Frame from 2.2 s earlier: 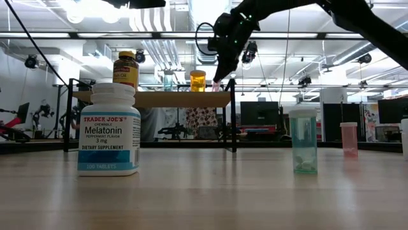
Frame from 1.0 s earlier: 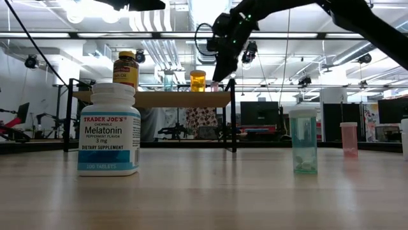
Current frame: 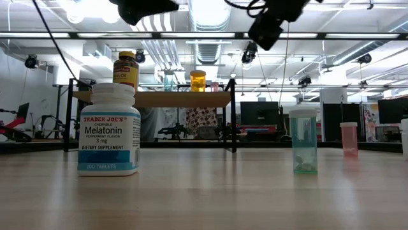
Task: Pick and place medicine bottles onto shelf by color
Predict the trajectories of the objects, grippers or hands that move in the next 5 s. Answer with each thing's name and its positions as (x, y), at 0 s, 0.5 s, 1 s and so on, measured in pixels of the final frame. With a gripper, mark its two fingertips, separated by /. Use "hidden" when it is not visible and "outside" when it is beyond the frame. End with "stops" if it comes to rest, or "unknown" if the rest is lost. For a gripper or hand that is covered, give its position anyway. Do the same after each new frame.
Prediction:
white bottle with blue label: (110, 130) (110, 129) (110, 129) (116, 122) (143, 87) (170, 53) (181, 76) (183, 85) stops
robot's left gripper: (178, 8)/outside (151, 69)/(133, 43) (130, 111)/(107, 99) (126, 94)/(115, 86) (159, 18)/(151, 8) (177, 33)/(175, 33) (185, 73)/(184, 73) (187, 79)/(186, 78) stops
robot's right gripper: (265, 24)/(255, 40) (286, 27)/(273, 44) (290, 32)/(276, 50) (286, 38)/(273, 55) stops

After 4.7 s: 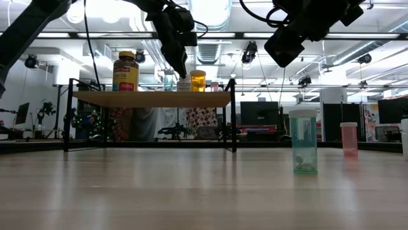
robot's left gripper: (185, 78)/(184, 78) (186, 77)/(184, 77) (191, 48)/(190, 46) outside (34, 61)/(38, 56) outside outside outside outside outside outside
robot's right gripper: (285, 40)/(272, 55) (285, 40)/(272, 55) (286, 41)/(272, 55) (300, 54)/(281, 67) (302, 55)/(283, 68) (309, 48)/(287, 62) stops

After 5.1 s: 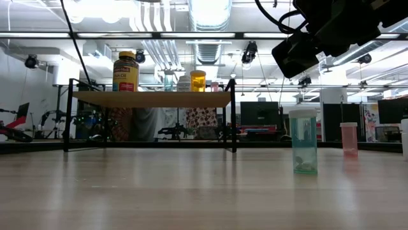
white bottle with blue label: hidden hidden (164, 65) (161, 82) (160, 83) stops
robot's left gripper: outside (170, 22)/(173, 18) (162, 61)/(163, 59) (161, 74)/(160, 74) (161, 74)/(159, 74) (160, 74)/(158, 74) (162, 67)/(159, 68) (162, 71)/(162, 71) (155, 80)/(155, 80) stops

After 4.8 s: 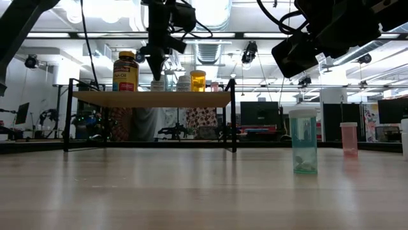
green pill vial: (304, 141) (304, 141) (304, 141) (304, 141) (304, 141) (304, 141) (302, 141) (266, 71) (231, 53) (218, 78) (218, 85)
robot's left gripper: (157, 80)/(157, 80) (160, 79)/(160, 79) (162, 72)/(162, 72) (190, 6)/(190, 6) outside outside outside outside outside outside outside
robot's right gripper: (310, 52)/(288, 65) (311, 52)/(288, 65) (310, 52)/(288, 65) (309, 51)/(288, 65) (318, 54)/(296, 69) (307, 110)/(279, 122) (299, 136)/(281, 139) (279, 88)/(269, 95) (225, 41)/(226, 44) (214, 79)/(216, 82) (214, 85)/(217, 88)

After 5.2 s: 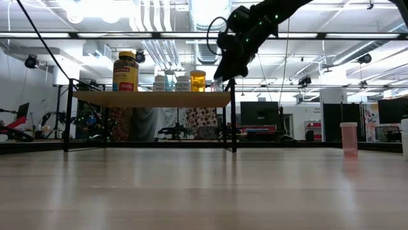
pink pill vial: (349, 139) (349, 139) (349, 139) (349, 139) (349, 139) (337, 128) (276, 69) (233, 41) (221, 61) (219, 79) (217, 83)
robot's right gripper: (215, 80)/(218, 84) (251, 43)/(254, 54) (327, 90)/(335, 95) (341, 125)/(350, 127) (338, 134)/(346, 136) (339, 133)/(343, 134) (271, 48)/(274, 55) (233, 33)/(235, 39) (222, 55)/(224, 59) (222, 73)/(224, 75) (219, 77)/(221, 80)

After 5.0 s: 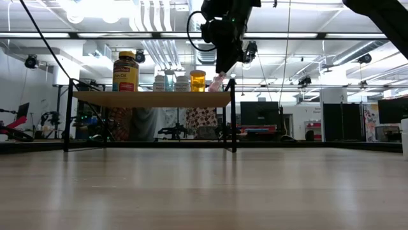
pink pill vial: (217, 83) (215, 87) (215, 86) (216, 86) (215, 86) (216, 78) (216, 70) (217, 62) (205, 20) (203, 17) (204, 15)
robot's left gripper: outside outside (198, 1)/(199, 3) (218, 59)/(216, 69) (216, 77)/(214, 86) (216, 85)/(214, 94) (215, 87)/(215, 92) (224, 65)/(225, 67) (212, 21)/(213, 22) (211, 16)/(212, 18) (211, 13)/(213, 15)
robot's right gripper: (219, 77)/(221, 80) (222, 68)/(225, 72) (250, 37)/(250, 44) (272, 40)/(271, 47) (277, 47)/(275, 54) (277, 47)/(276, 54) (278, 47)/(276, 54) (270, 43)/(268, 49) outside (213, 8)/(216, 23) (208, 9)/(211, 22)

